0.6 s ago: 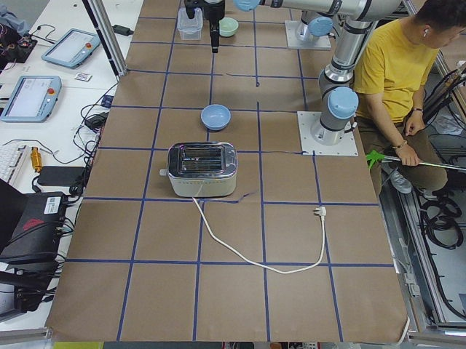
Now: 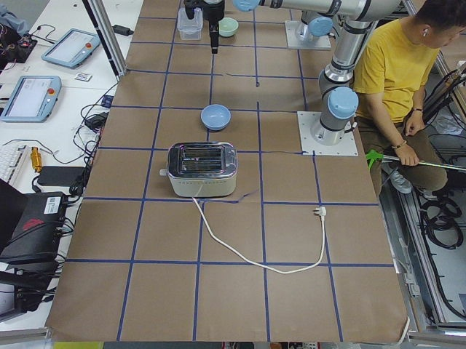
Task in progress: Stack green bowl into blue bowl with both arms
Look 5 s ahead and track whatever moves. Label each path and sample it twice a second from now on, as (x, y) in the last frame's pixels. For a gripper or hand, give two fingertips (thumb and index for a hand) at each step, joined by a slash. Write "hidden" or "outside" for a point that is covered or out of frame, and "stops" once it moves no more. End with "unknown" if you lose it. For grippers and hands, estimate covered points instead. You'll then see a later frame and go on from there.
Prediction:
blue bowl: (216, 117) (216, 117) (216, 117) (216, 117) (216, 117) (216, 117) (216, 117) (214, 113) (213, 108) (211, 99) (209, 85)
green bowl: (226, 27) (226, 27) (226, 27) (226, 27) (226, 27) (226, 27) (226, 27) (226, 27) (226, 27) (224, 25) (220, 20)
reacher tool with green handle: (432, 164) (432, 164) (432, 165) (432, 165) (432, 166) (432, 169) (431, 172) (428, 177) (424, 182) (420, 185) (418, 185)
left gripper: outside outside outside outside outside outside (216, 13)/(216, 9) (217, 20)/(217, 17) (218, 31)/(218, 27) (217, 34)/(217, 31) (213, 28)/(213, 25)
right gripper: (215, 54)/(215, 49) (214, 55)/(214, 50) (213, 57)/(213, 52) (213, 61)/(213, 57) (212, 66)/(212, 61) (213, 89)/(213, 84) (214, 119)/(214, 113) (213, 124)/(213, 119) (212, 120)/(212, 116) (210, 111)/(210, 108) (210, 96)/(210, 93)
hand on the left: (420, 161)/(416, 165) (419, 161)/(415, 165) (419, 162)/(415, 166) (423, 163)/(417, 168) (426, 164)/(419, 170) (429, 166)/(422, 171) (431, 168)/(424, 173) (430, 166)/(425, 171) (429, 162)/(425, 169) (430, 156)/(426, 164) (431, 149)/(427, 157)
hand on the right: (407, 133)/(411, 135) (407, 133)/(411, 135) (406, 133)/(411, 135) (406, 133)/(411, 135) (406, 133)/(411, 135) (407, 132)/(411, 135) (408, 131)/(412, 134) (416, 127)/(420, 131) (425, 121)/(432, 127) (431, 119)/(437, 127) (429, 123)/(435, 130)

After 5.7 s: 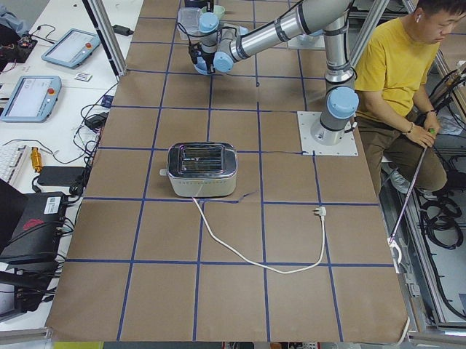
green bowl: (213, 13) (208, 20) (204, 27) (200, 35) (203, 46) (206, 56) (206, 59) (206, 63) stops
left gripper: (206, 20)/(206, 17) (202, 28)/(203, 25) (199, 35)/(200, 33) (196, 44)/(198, 42) (199, 55)/(201, 53) (200, 64)/(203, 62) (197, 57)/(199, 54) (193, 51)/(196, 47) (191, 41)/(193, 37) (191, 26)/(194, 23) outside
right gripper: (210, 74)/(210, 71) (211, 70)/(211, 66) (212, 66)/(212, 62) (213, 62)/(213, 57) stops

